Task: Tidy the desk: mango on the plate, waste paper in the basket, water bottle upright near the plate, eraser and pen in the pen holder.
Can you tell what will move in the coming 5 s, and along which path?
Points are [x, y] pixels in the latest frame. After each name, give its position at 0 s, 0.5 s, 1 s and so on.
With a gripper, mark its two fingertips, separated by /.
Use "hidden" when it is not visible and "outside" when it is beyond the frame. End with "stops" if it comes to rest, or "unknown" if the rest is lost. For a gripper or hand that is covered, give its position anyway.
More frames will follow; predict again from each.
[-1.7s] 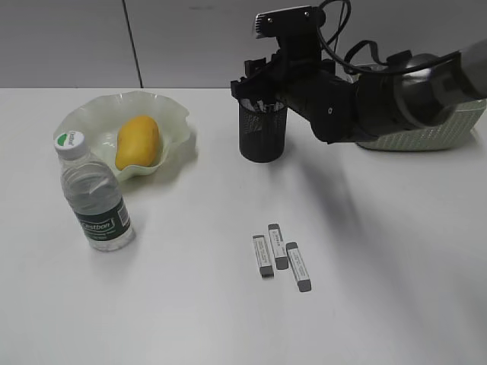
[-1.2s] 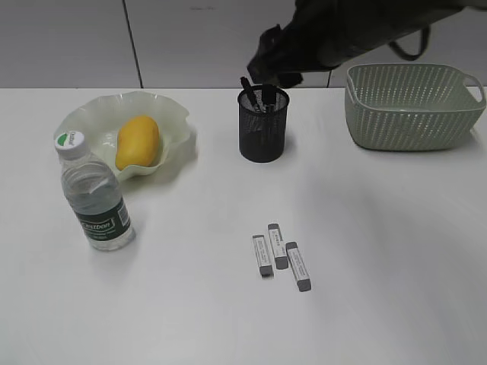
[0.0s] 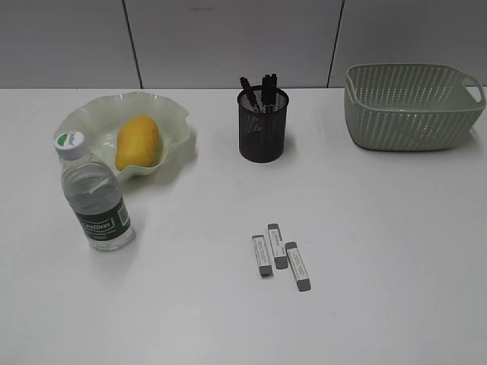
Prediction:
grey and white eraser: [263, 255] [263, 255] [263, 255] [263, 255] [263, 255] [263, 255] [263, 255] [263, 255] [262, 255] [258, 259] [263, 235]
robot's left gripper: outside outside outside outside outside [24, 197]/[53, 204] [174, 199]/[203, 204] [237, 229]/[264, 232] [243, 237]/[270, 237] [235, 245]/[260, 245] [256, 244]/[274, 243]

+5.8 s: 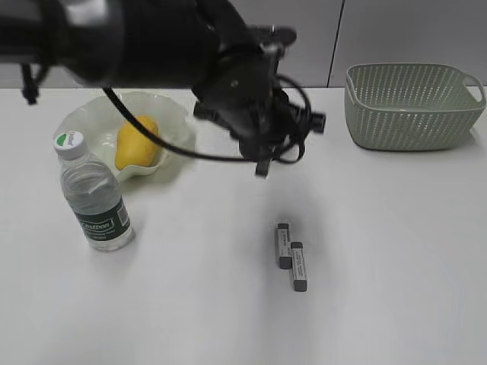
grey and white eraser: [265, 157] [260, 115] [256, 97] [255, 108] hidden hidden hidden hidden hidden hidden hidden
robot's left gripper: [264, 142]/[274, 143] [257, 42]/[265, 43] [260, 70]/[267, 71] [254, 63]/[272, 66] [169, 41]/[184, 46] outside outside stops
robot's right gripper: outside outside outside outside outside outside outside outside [450, 208]/[483, 203] [305, 264]/[334, 258] [284, 280]/[313, 274]

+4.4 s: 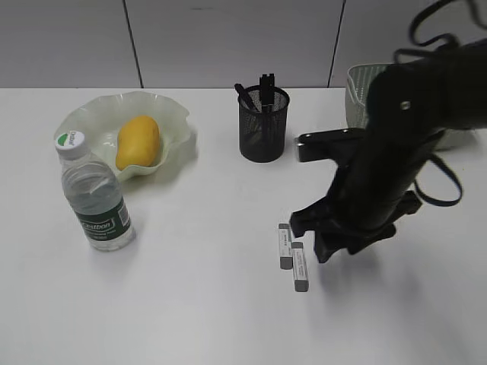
grey and white eraser: [298, 266] [300, 267] hidden hidden hidden [258, 105] hidden hidden hidden hidden hidden
grey and white eraser: [285, 246] hidden hidden [261, 249] stops
robot's right gripper: [322, 254]/[350, 248] [281, 279]/[312, 273] [324, 261]/[335, 256] [298, 85]/[309, 81] [266, 79]/[276, 76] [257, 94]/[283, 84] [321, 74]/[355, 58] outside outside stops

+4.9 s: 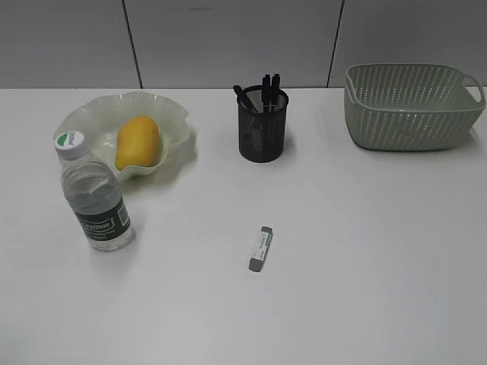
grey and white eraser: [261, 249] [261, 249] [261, 249] [261, 249] [260, 236] [259, 222] hidden hidden [272, 118] [269, 137] [269, 137]
robot's left gripper: outside outside [202, 190]/[232, 200] [252, 223]/[285, 237] [254, 238]/[263, 243] [287, 101]/[297, 104] [276, 42]/[284, 43] [267, 81]/[275, 83] [243, 49]/[274, 56] [62, 68]/[94, 78] outside

